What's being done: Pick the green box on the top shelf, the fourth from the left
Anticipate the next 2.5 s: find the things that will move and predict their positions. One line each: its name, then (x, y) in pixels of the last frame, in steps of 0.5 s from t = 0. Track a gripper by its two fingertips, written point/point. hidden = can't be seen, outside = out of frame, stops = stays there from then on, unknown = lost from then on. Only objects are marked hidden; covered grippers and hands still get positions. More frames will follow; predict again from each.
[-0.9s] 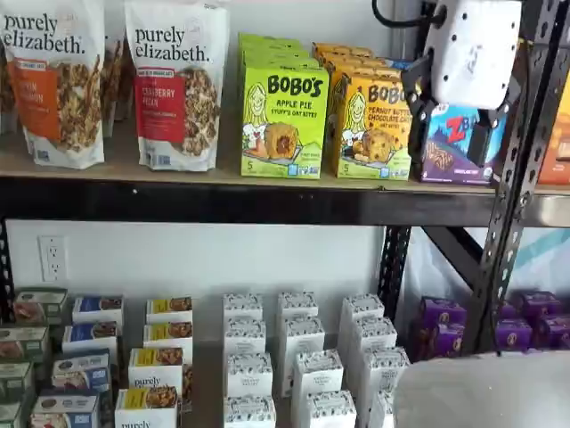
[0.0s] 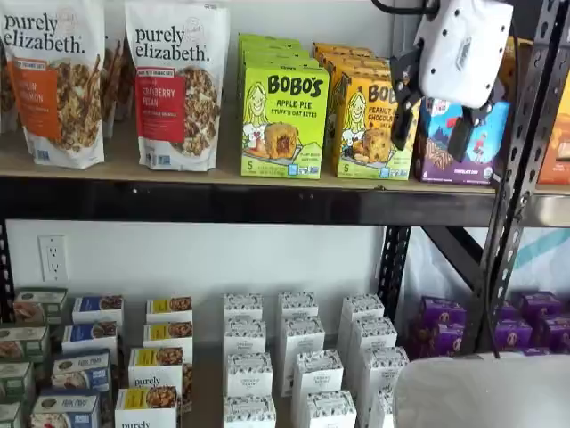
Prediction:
robot gripper: (398, 148)/(457, 160) (375, 137)/(433, 149) (346, 122)/(403, 134) (323, 110)/(381, 123) (306, 93)/(362, 104) (300, 88)/(353, 98)

